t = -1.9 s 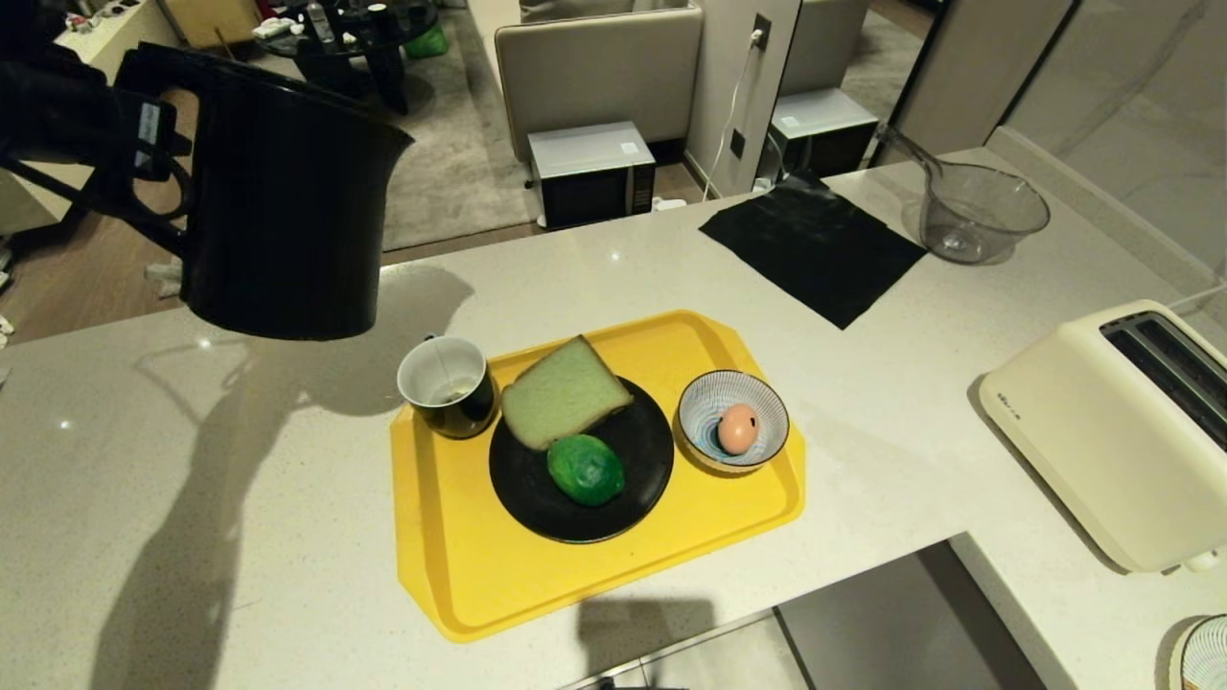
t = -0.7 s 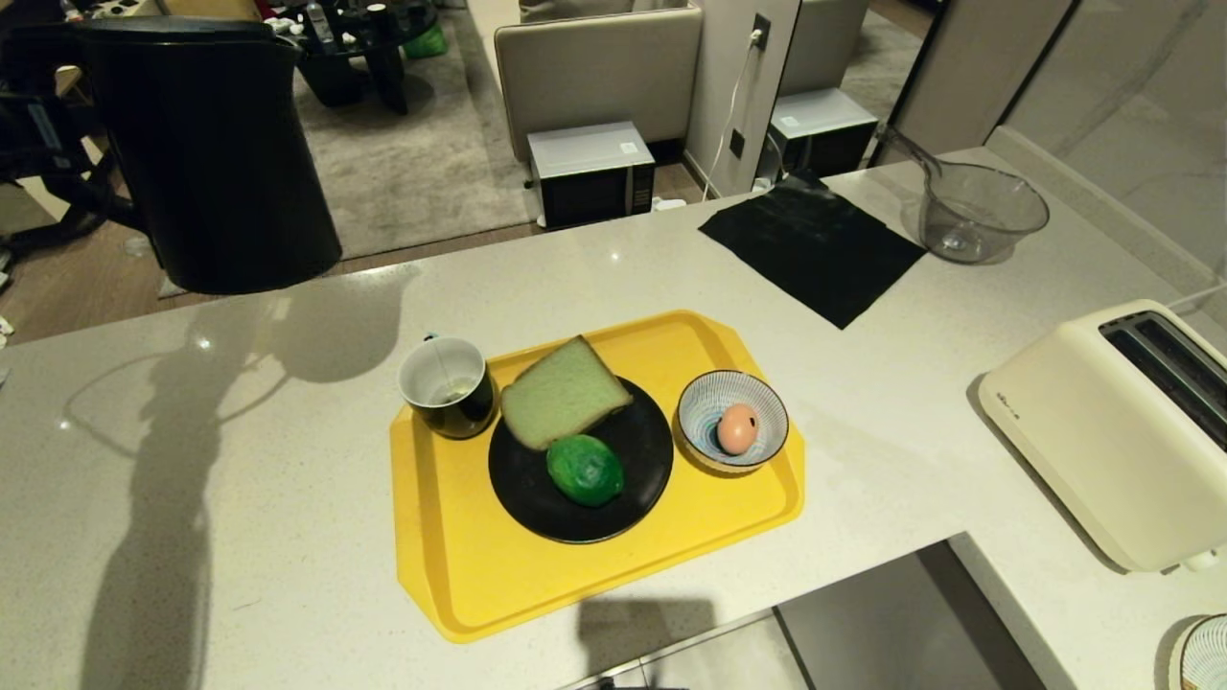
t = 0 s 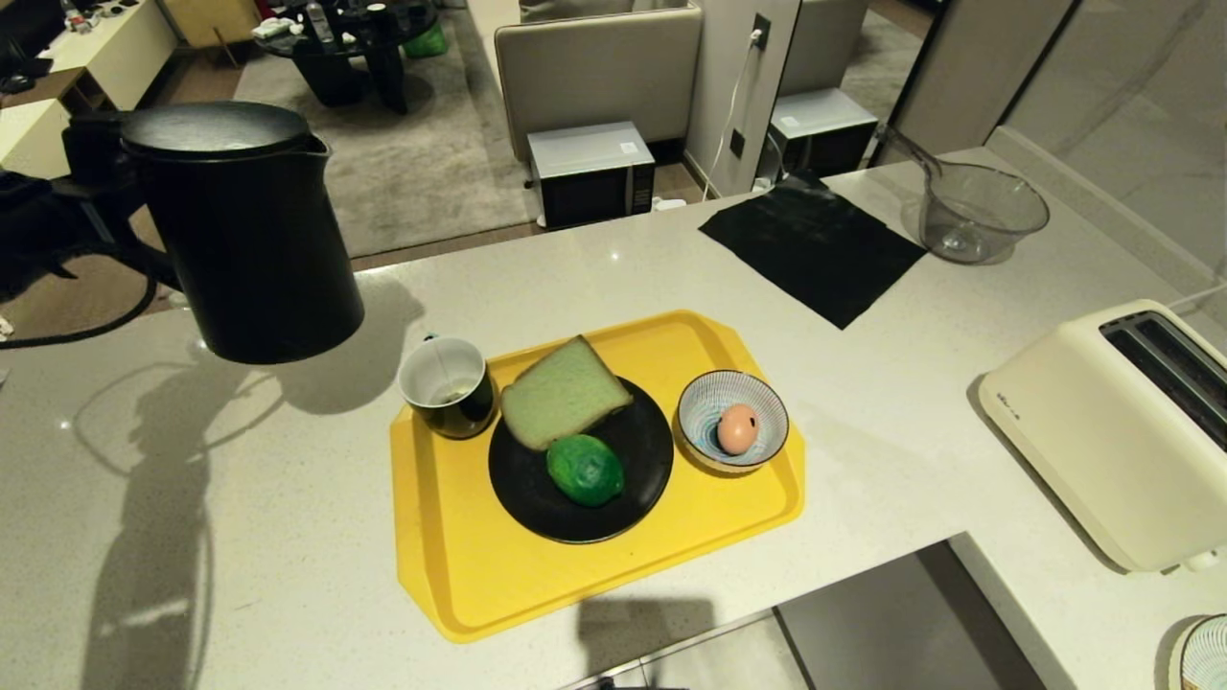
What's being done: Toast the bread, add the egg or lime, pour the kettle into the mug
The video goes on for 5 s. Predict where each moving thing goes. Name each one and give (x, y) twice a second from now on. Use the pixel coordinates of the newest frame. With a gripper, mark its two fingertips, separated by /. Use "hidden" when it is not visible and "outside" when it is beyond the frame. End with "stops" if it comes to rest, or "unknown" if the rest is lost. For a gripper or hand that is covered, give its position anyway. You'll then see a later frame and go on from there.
black electric kettle: (245, 230) (247, 249) (249, 268) (259, 296) (261, 309) (266, 317) (268, 319) (268, 321) (268, 323) (263, 325) (254, 328)
robot's left gripper: (109, 165)/(135, 168) (128, 187)/(153, 191) (131, 209)/(155, 213) (153, 241)/(175, 245) (154, 251)/(177, 256) (162, 259)/(184, 264) (166, 266)/(188, 270) (170, 273)/(192, 277) (168, 270)/(190, 274) (153, 265)/(176, 270) (149, 268)/(171, 273)

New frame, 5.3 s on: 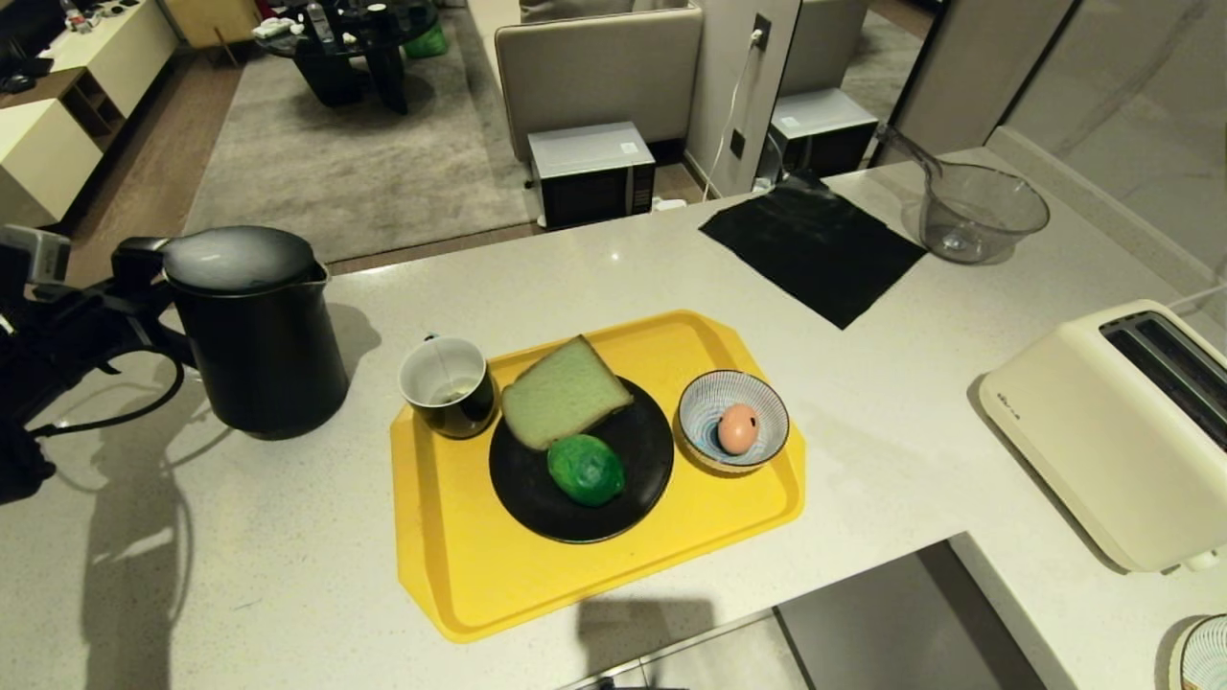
black electric kettle: (251, 328) (252, 334) (261, 339) (263, 348) (265, 355) (280, 365) (277, 390) (255, 436) (243, 454) (239, 446) (244, 441)
robot's left gripper: (144, 268)/(167, 272) (150, 280)/(172, 284) (161, 308)/(183, 312) (158, 314)/(183, 319) (131, 319)/(196, 331) (138, 359)/(189, 367) (122, 401)/(137, 402) (84, 413)/(101, 415) (66, 425)/(84, 426) (63, 411)/(80, 413) (68, 412)/(85, 414)

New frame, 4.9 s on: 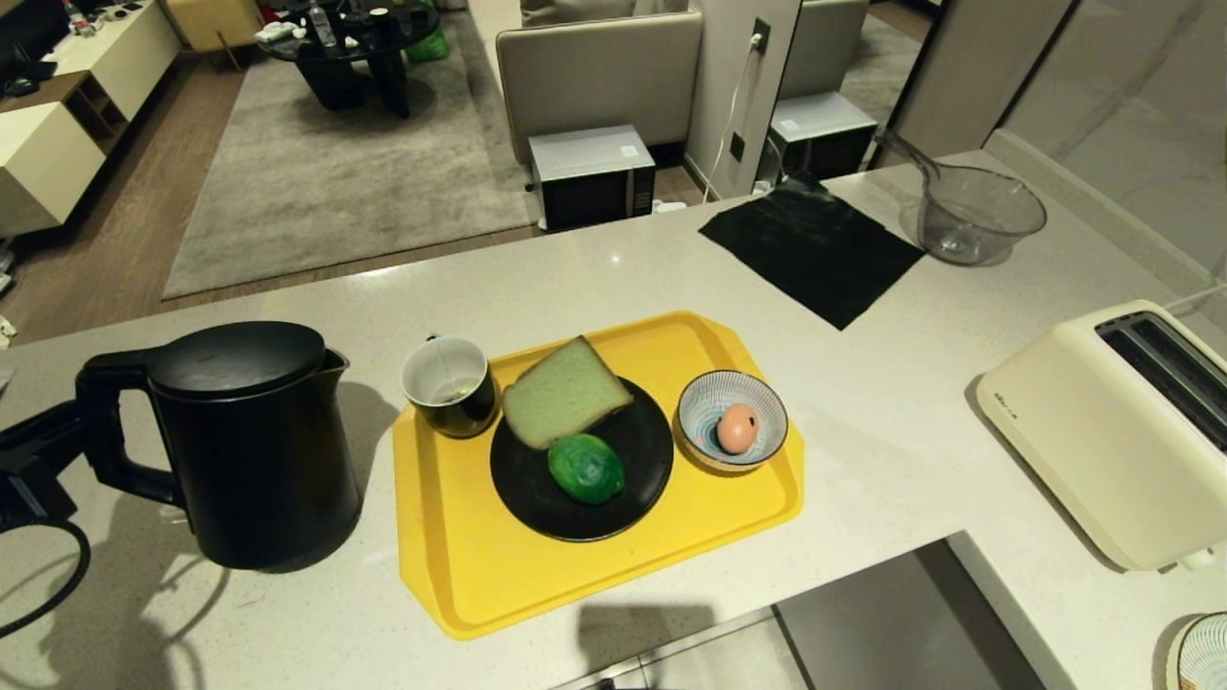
black electric kettle: (243, 443) (245, 436) (249, 423) stops
robot's left gripper: (67, 415)/(84, 416) (75, 414)/(92, 415) (88, 418)/(104, 420) (102, 430)/(117, 431) (101, 435)/(117, 437) (99, 449)/(115, 450) (84, 454)/(139, 459) (71, 457)/(157, 467) (56, 464)/(159, 480) (27, 445)/(96, 459) outside

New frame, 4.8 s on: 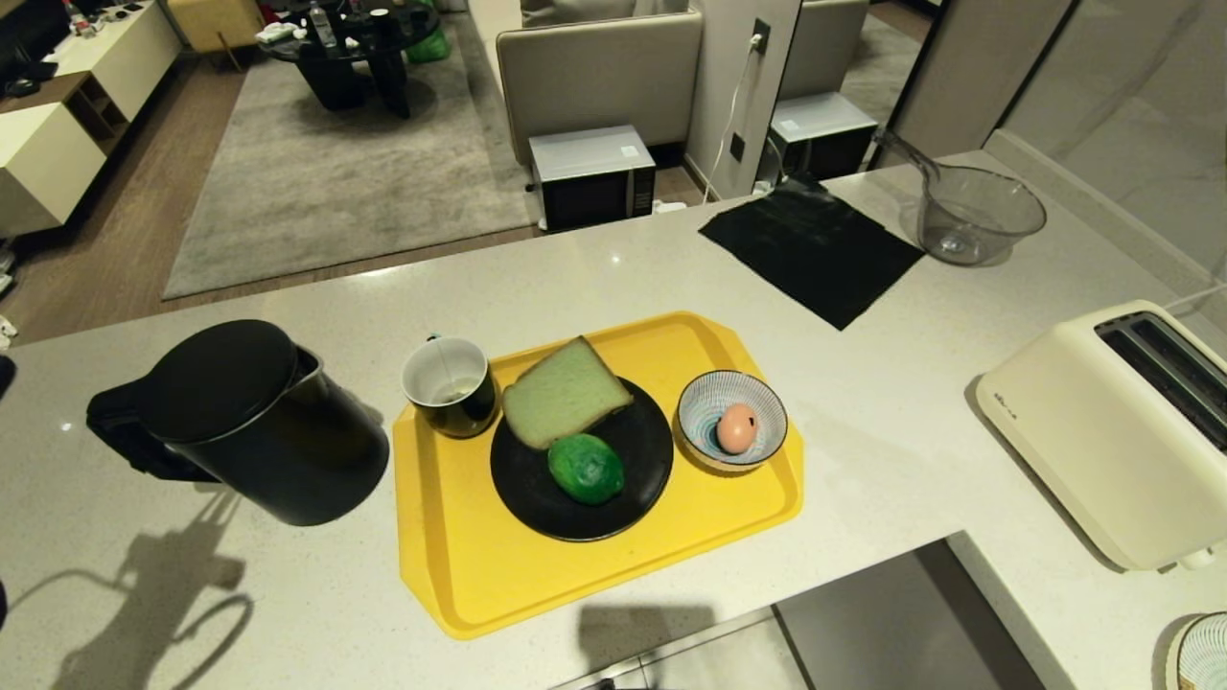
black electric kettle: (249, 422) (249, 422) (249, 422) (249, 422) (249, 422) (249, 422) (249, 422) (249, 422) (258, 418) (272, 412) (286, 406)

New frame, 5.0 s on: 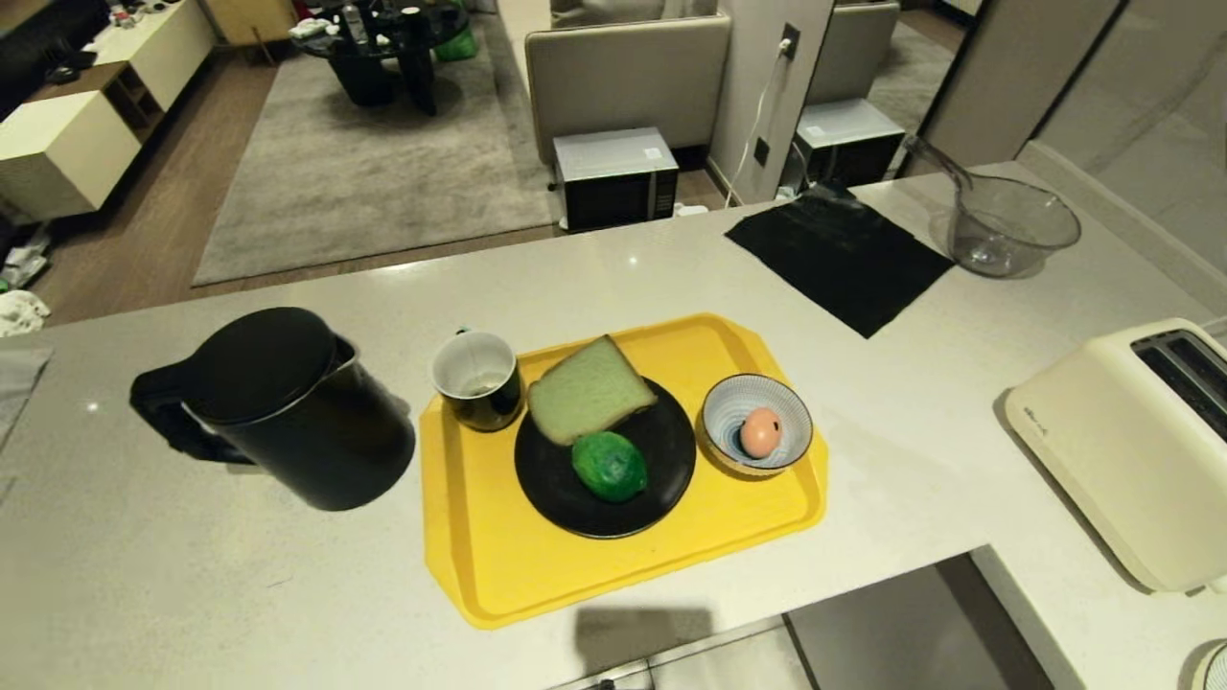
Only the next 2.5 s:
black electric kettle: (286, 406) (336, 387) (366, 376) stops

